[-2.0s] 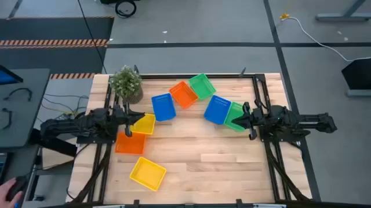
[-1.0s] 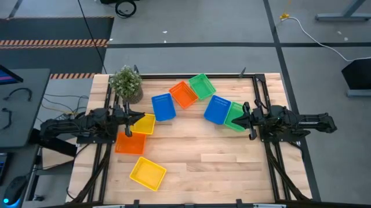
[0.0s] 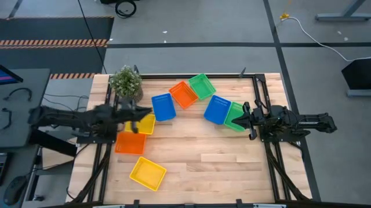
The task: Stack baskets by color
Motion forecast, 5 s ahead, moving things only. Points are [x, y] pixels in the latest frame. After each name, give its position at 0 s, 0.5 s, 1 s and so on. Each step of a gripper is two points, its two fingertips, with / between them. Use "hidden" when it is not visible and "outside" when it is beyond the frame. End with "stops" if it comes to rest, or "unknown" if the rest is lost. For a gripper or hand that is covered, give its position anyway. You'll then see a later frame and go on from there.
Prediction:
blue basket: [163, 107] [163, 107] [164, 107] [165, 109] [166, 110] [175, 126] [182, 135] [185, 140] stops
robot's left gripper: [154, 109]/[154, 110] [176, 121]/[176, 123] [165, 113]/[167, 121] [167, 114]/[168, 121] [167, 120]/[167, 120] [178, 141]/[178, 141] [184, 151]/[184, 152] [183, 150]/[184, 155] [169, 134]/[172, 141] [172, 124]/[175, 129] [172, 130]/[174, 135]
robot's right gripper: [232, 121]/[232, 121] [232, 121]/[232, 121] [232, 121]/[232, 121] [232, 121]/[232, 121] [232, 120]/[232, 120] [232, 120]/[232, 120] [232, 120]/[232, 120] [232, 120]/[232, 120] [232, 120]/[232, 120] [232, 120]/[232, 120] [243, 112]/[243, 111]

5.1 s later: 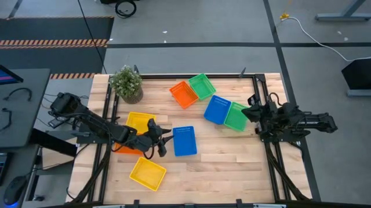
blue basket: [217, 110] [217, 110] [217, 110] [216, 115] [211, 134] [212, 137] [212, 138] [212, 139] [212, 142] stops
robot's right gripper: [241, 110]/[241, 109] [220, 117]/[220, 117] [211, 121]/[212, 119] [209, 126]/[209, 124] [210, 149]/[210, 149] [210, 153]/[210, 151] [211, 154]/[211, 152] [211, 152]/[210, 151] [209, 153]/[209, 153] [209, 156]/[209, 155] [209, 157]/[208, 151]

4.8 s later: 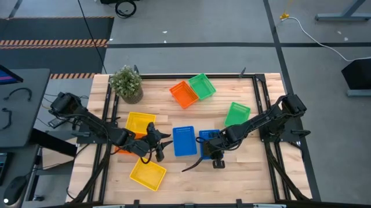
blue basket: [210, 144] [210, 144] [210, 144] [204, 141] [190, 138] [186, 138] stops
robot's left gripper: [171, 136]/[173, 141] [171, 136]/[173, 141] [171, 136]/[173, 141] [171, 137]/[172, 142] [166, 142]/[168, 148] [164, 142]/[166, 148] stops
robot's right gripper: [210, 158]/[210, 154] [209, 162]/[208, 155] [212, 160]/[211, 154] [213, 153]/[213, 152] [193, 151]/[193, 151] [189, 152]/[189, 152] [188, 154]/[187, 152] [186, 154]/[185, 148] [203, 144]/[203, 138] [227, 129]/[229, 125] [232, 127]/[234, 123]

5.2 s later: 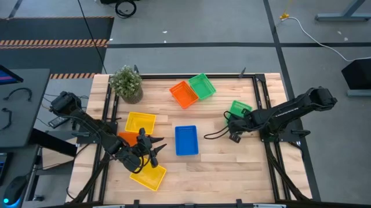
green basket: [239, 115] [226, 126] [214, 138] [213, 141] stops
green basket: [202, 87] [202, 87] [202, 87] [202, 87] [202, 87] [202, 87] [202, 87] [208, 89] [213, 115] [214, 133] [214, 136]
robot's right gripper: [233, 127]/[234, 126] [218, 146]/[218, 146] [212, 155]/[212, 154] [213, 156]/[213, 153] [206, 146]/[206, 140] [202, 112]/[202, 107] [204, 98]/[204, 90] [208, 99]/[208, 99] [214, 123]/[214, 123] [215, 153]/[215, 153] [215, 154]/[215, 152]

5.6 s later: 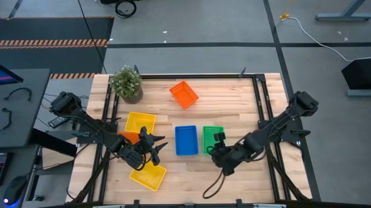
orange basket: [130, 143] [130, 143] [130, 143] [130, 143] [130, 143] [135, 143] [148, 139] [157, 137] [161, 139] [163, 140] [163, 140]
yellow basket: [140, 123] [140, 123] [140, 123] [140, 123] [140, 123] [142, 119] [143, 115] stops
robot's left gripper: [165, 137]/[168, 143] [166, 137]/[168, 142] [169, 134]/[171, 139] [144, 146]/[149, 149] [138, 143]/[147, 146] [144, 150]/[146, 151] [149, 160]/[149, 160] [151, 148]/[151, 149] [159, 155]/[159, 156] [161, 153]/[161, 154] [161, 152]/[161, 155]
robot's right gripper: [212, 158]/[211, 152] [203, 161]/[202, 155] [209, 154]/[208, 147] [208, 156]/[208, 149] stops

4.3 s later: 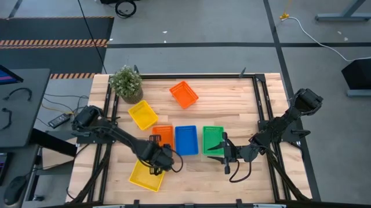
orange basket: [184, 95] [184, 95] [184, 95] [184, 95] [184, 95] [184, 95] [184, 95] [185, 92] [179, 106] [168, 136] [161, 140]
robot's left gripper: [160, 154]/[160, 154] [161, 153]/[161, 155] [157, 152]/[157, 159] [163, 127]/[166, 132] [190, 101]/[192, 105] [187, 98]/[192, 105] [187, 102]/[190, 107] [188, 105]/[188, 106] [178, 118]/[178, 118] [164, 153]/[164, 153] [158, 154]/[158, 155]
robot's right gripper: [207, 157]/[207, 150] [207, 157]/[207, 150] [207, 157]/[207, 150] [215, 156]/[215, 149] [223, 153]/[224, 147] [224, 150]/[225, 144] [226, 161]/[226, 155] [229, 167]/[229, 160] [227, 163]/[226, 156] [223, 159]/[223, 152] [223, 159]/[223, 152]

